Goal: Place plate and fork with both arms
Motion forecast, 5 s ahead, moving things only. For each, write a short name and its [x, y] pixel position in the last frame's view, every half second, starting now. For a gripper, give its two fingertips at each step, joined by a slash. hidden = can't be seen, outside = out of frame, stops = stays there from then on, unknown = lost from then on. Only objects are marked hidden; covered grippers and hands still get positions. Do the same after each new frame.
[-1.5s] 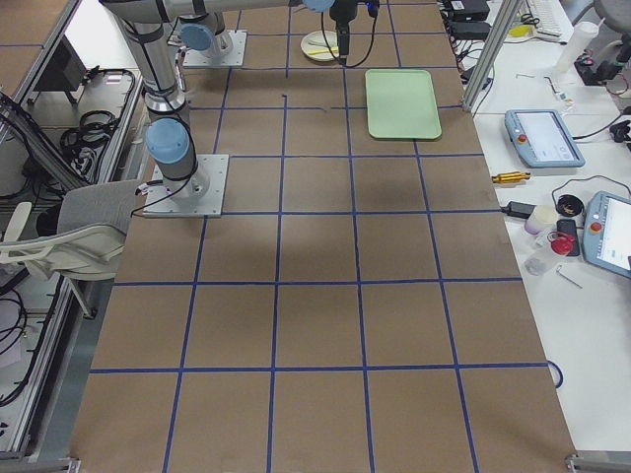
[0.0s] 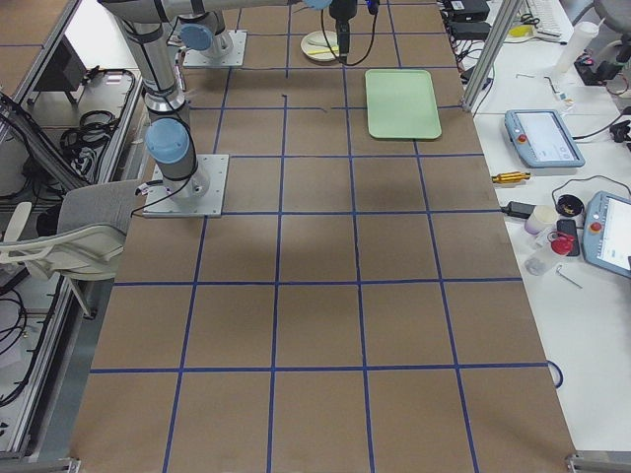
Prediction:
robot's left gripper: outside outside outside outside outside outside outside/[329, 3] [322, 5]/[323, 16] [319, 21]/[320, 30] [321, 30]/[323, 36] [323, 34]/[323, 35]

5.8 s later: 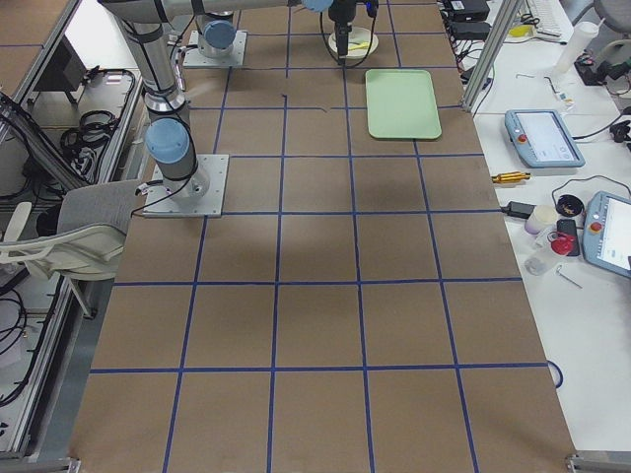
cream round plate: [353, 42] [376, 67] [399, 91] [403, 97] stops
yellow fork: [352, 47] [375, 72] [398, 96] [402, 102] stops
pale green spoon: [351, 39] [373, 64] [396, 88] [400, 94] stops
robot's left gripper: [353, 33]/[354, 33] [385, 56]/[385, 56] [396, 77]/[397, 77] [396, 78]/[398, 80] [386, 40]/[390, 48] outside/[366, 9] outside/[339, 4] outside/[332, 4] stops
robot's right gripper: [340, 47]/[342, 64] [340, 47]/[342, 64] [340, 47]/[342, 64] [340, 47]/[342, 64] [340, 47]/[342, 64] [340, 47]/[342, 64] [341, 47]/[343, 64] [350, 51]/[352, 68] [380, 71]/[381, 87] [397, 83]/[401, 97] [397, 92]/[400, 104]

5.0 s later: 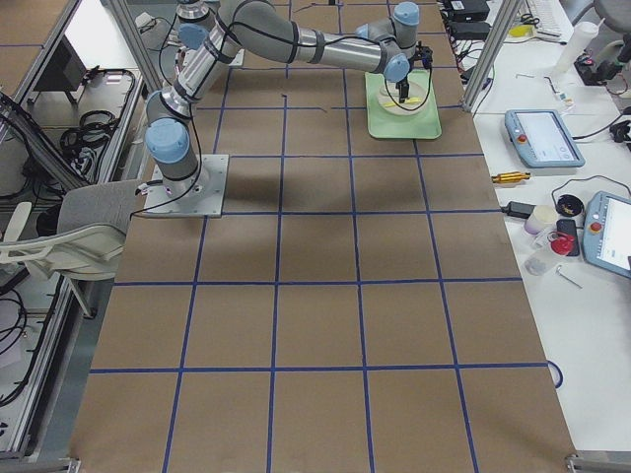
yellow fork: [402, 102] [402, 102] [402, 102] [402, 102] [403, 108] [405, 116] [403, 121] stops
robot's right gripper: [397, 91]/[400, 103] [395, 96]/[397, 107] [394, 99]/[396, 108] [394, 102]/[395, 106] [398, 97]/[399, 101] [400, 114]/[401, 118] [392, 123]/[393, 127] [390, 105]/[392, 118] [373, 68]/[374, 86] [340, 56]/[342, 75] [334, 55]/[336, 74]

